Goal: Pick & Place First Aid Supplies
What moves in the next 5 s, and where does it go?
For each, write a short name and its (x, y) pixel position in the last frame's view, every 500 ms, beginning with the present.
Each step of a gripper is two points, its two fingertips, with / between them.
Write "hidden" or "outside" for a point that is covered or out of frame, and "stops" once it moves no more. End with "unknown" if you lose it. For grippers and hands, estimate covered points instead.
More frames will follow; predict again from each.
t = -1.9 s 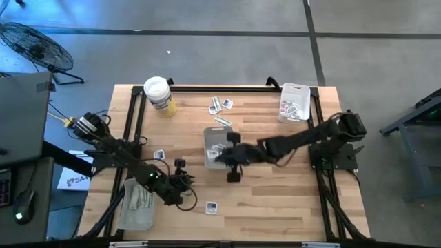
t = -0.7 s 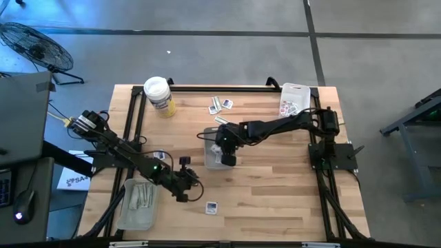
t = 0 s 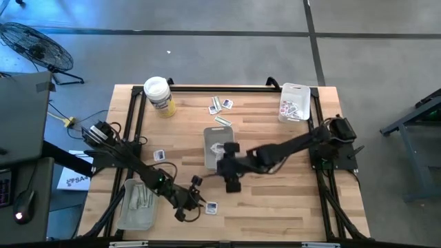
square wipe packet: (212, 208) (212, 207) (201, 189) (200, 188) (200, 188) (200, 188) (199, 187) (201, 187) hidden hidden hidden
robot's left gripper: (205, 202)/(204, 206) (211, 205)/(210, 209) (201, 187)/(199, 190) (195, 193)/(194, 197) (196, 190)/(195, 193) (197, 187)/(196, 192) (196, 189)/(196, 189) (198, 191)/(198, 191) (202, 189)/(202, 189) (213, 162)/(213, 162) (220, 150)/(220, 150)
robot's right gripper: (219, 173)/(219, 163) (220, 186)/(219, 176) (221, 188)/(220, 178) (221, 189)/(220, 180) (217, 191)/(216, 182) (217, 190)/(216, 181) (217, 191)/(216, 182) (224, 198)/(222, 190) (235, 199)/(234, 192) (238, 206)/(237, 199) (237, 216)/(235, 209)

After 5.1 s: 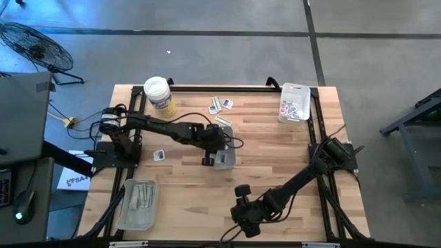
square wipe packet: (159, 155) (159, 155) (159, 155) (159, 155) (159, 155) hidden hidden hidden hidden hidden (157, 145)
robot's left gripper: (220, 149)/(220, 149) (216, 147)/(215, 152) (183, 149)/(183, 155) (162, 151)/(166, 154) (163, 151)/(168, 153) (160, 155)/(165, 157) (161, 158)/(162, 159) (162, 160)/(162, 160) (161, 161)/(162, 161) (155, 159)/(159, 162) (155, 155)/(158, 158)

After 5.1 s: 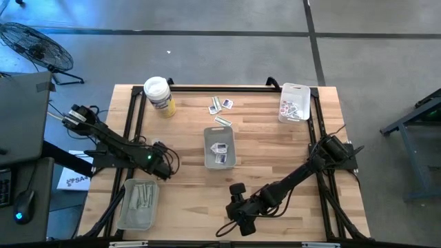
robot's left gripper: (154, 155)/(158, 158) (152, 150)/(156, 153) (153, 147)/(156, 150) (151, 148)/(154, 152) (148, 146)/(150, 150) (154, 142)/(156, 146) (159, 140)/(161, 144) (158, 140)/(160, 144) (161, 143)/(161, 143) (170, 143)/(170, 143) (181, 150)/(181, 150)
robot's right gripper: (231, 217)/(229, 207) (231, 217)/(229, 207) (232, 217)/(229, 208) (231, 217)/(229, 207) (231, 217)/(229, 207) (231, 217)/(229, 207) (231, 217)/(229, 207) (231, 217)/(229, 207) (232, 218)/(230, 208) (232, 218)/(230, 208) (236, 210)/(235, 200)

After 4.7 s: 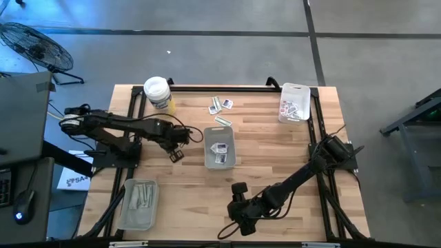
robot's left gripper: (173, 146)/(173, 146) (186, 153)/(186, 153) (201, 151)/(201, 151) (217, 147)/(217, 147) (223, 146)/(223, 146) (223, 143)/(224, 146) (213, 106)/(215, 109) (208, 99)/(211, 100) (211, 100)/(216, 102) stops
robot's right gripper: (232, 216)/(230, 206) (237, 210)/(236, 199) (240, 209)/(239, 199) (241, 209)/(241, 199) (242, 209)/(241, 199) (245, 213)/(244, 203) (251, 208)/(250, 198) (253, 165)/(255, 156) (251, 140)/(253, 131) (248, 139)/(250, 130) (248, 141)/(249, 132)

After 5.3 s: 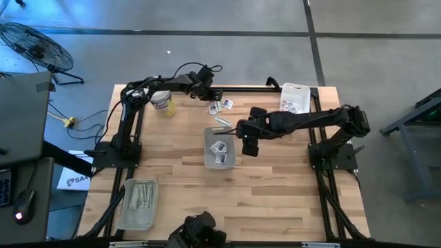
square wipe packet: (214, 110) (214, 110) (212, 112) (212, 113) (212, 113) (203, 115) hidden (191, 121) (190, 121) stops
wrapped bandage strip: (218, 104) (218, 105) (218, 110) (220, 112) (219, 113) (211, 116) (200, 125) stops
wrapped bandage strip: (223, 121) (223, 121) (223, 121) (223, 121) (223, 121) (221, 122) (209, 130) stops
robot's left gripper: (214, 103)/(217, 103) (215, 104)/(217, 104) (217, 105)/(217, 105) (219, 100)/(219, 100) (220, 109)/(223, 111) (210, 115)/(214, 118) (198, 125)/(201, 128) (198, 115)/(202, 117) (198, 119)/(201, 121) (191, 120)/(195, 122) (190, 120)/(194, 122)
robot's right gripper: (245, 136)/(247, 128) (244, 128)/(247, 120) (246, 128)/(249, 120) (252, 128)/(255, 120) (249, 129)/(252, 121) stops

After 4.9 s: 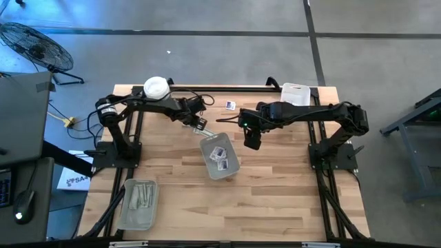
square wipe packet: (187, 122) (187, 122) hidden hidden hidden (218, 150) stops
robot's left gripper: (190, 120)/(194, 122) (191, 121)/(191, 121) (195, 121)/(195, 121) (216, 139)/(216, 139) (222, 153)/(222, 153) (221, 149)/(222, 152) (199, 122)/(202, 125) (189, 124)/(192, 125) (193, 128)/(195, 131) (196, 132)/(197, 136) (197, 132)/(197, 135)
robot's right gripper: (250, 132)/(253, 124) (250, 132)/(253, 124) (250, 132)/(253, 124) (254, 125)/(257, 116) (253, 127)/(256, 119) (252, 129)/(256, 121) (251, 129)/(255, 121) (248, 126)/(252, 118) stops

